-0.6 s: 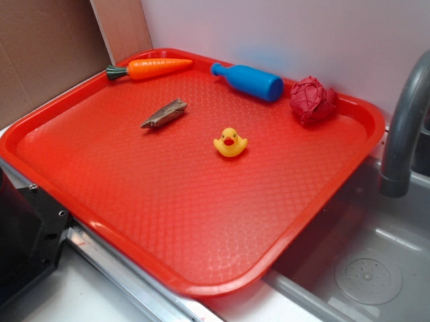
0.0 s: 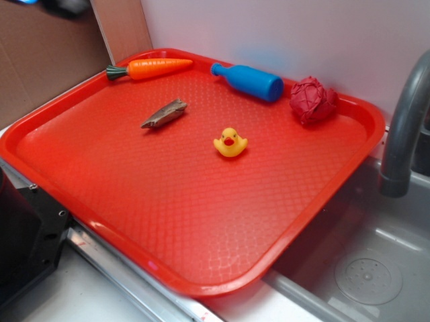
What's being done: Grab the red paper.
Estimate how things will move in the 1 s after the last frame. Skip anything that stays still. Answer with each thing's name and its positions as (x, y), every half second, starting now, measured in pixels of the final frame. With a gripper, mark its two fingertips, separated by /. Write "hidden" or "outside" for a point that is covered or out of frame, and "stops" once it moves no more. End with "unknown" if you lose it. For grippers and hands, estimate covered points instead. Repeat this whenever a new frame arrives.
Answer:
blue plastic bottle: (251, 81) (251, 81) (245, 74)
robot's right gripper: (35, 12)/(74, 25) (214, 83)/(260, 89) (301, 94)/(347, 100)

